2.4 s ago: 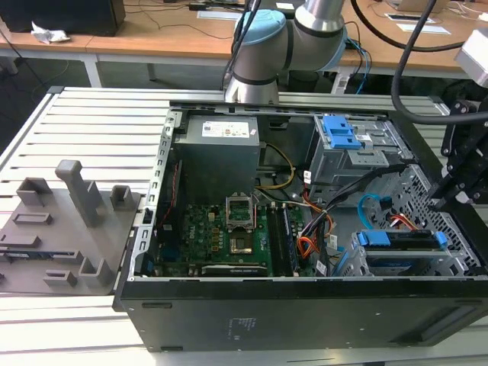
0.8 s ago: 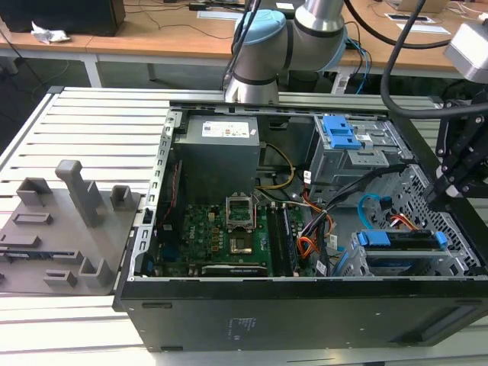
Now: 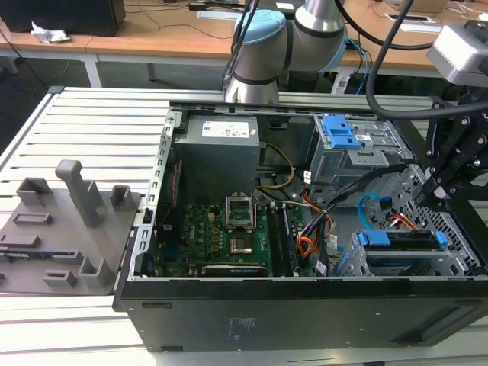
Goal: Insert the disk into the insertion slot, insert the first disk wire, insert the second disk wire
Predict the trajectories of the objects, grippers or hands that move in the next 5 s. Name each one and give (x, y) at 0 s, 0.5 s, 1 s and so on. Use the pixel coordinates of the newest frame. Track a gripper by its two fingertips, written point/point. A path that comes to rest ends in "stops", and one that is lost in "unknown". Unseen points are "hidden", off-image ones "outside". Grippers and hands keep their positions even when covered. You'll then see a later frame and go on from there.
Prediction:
gripper: (425, 198)/(425, 198) (425, 198)/(425, 198) (422, 193)/(428, 203) (419, 187)/(429, 205) (408, 170)/(417, 187) (403, 161)/(412, 177) (401, 159)/(410, 175) (395, 162)/(404, 177) (392, 164)/(402, 179) (388, 168)/(398, 183) (386, 170)/(396, 185)

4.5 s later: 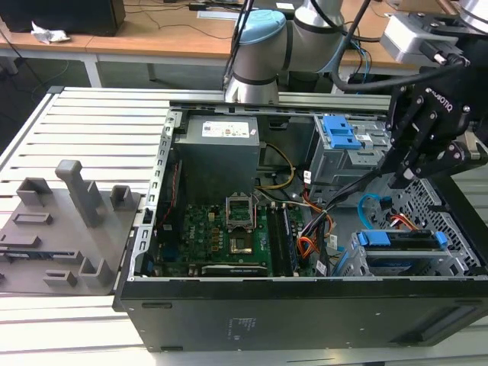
gripper: (388, 168)/(398, 183) (386, 170)/(396, 185) (381, 174)/(392, 189) (378, 179)/(389, 194) (377, 182)/(387, 197) (379, 180)/(389, 195) (381, 180)/(391, 195) (384, 181)/(395, 196) (381, 187)/(391, 203) (380, 193)/(392, 208) (380, 194)/(391, 209)

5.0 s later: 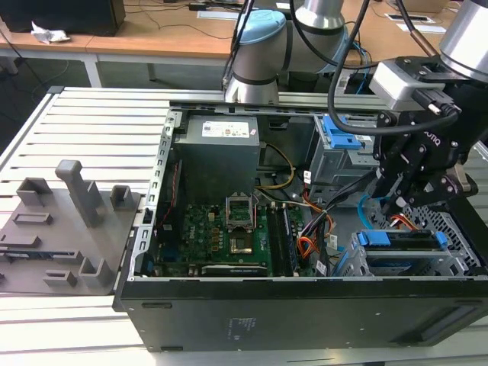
blue SATA data cable: (368, 209) (367, 209) (369, 212) (370, 213) (371, 213) (372, 213) (373, 213) (373, 213) (374, 213) (379, 213) (382, 213)
gripper: (380, 194)/(391, 209) (384, 200)/(387, 203) (387, 206)/(390, 210) (390, 213)/(393, 217) (390, 212)/(392, 216) (389, 212)/(391, 216) (389, 212)/(391, 216) (390, 212)/(391, 216) (389, 213)/(391, 217) (398, 214)/(399, 218) (406, 219)/(407, 224)

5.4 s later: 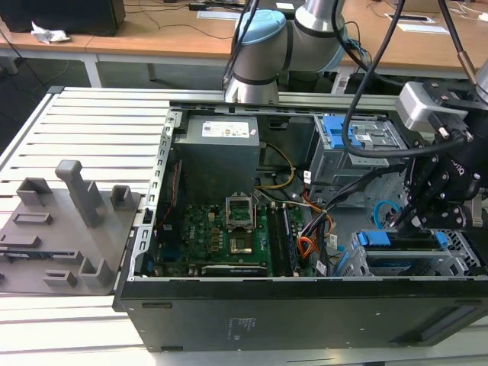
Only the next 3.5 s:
gripper: (406, 222)/(408, 226) (405, 223)/(407, 227) (405, 224)/(407, 228) (405, 226)/(407, 230) (404, 227)/(406, 232) (403, 225)/(407, 234) (404, 222)/(409, 235) (412, 210)/(417, 222)

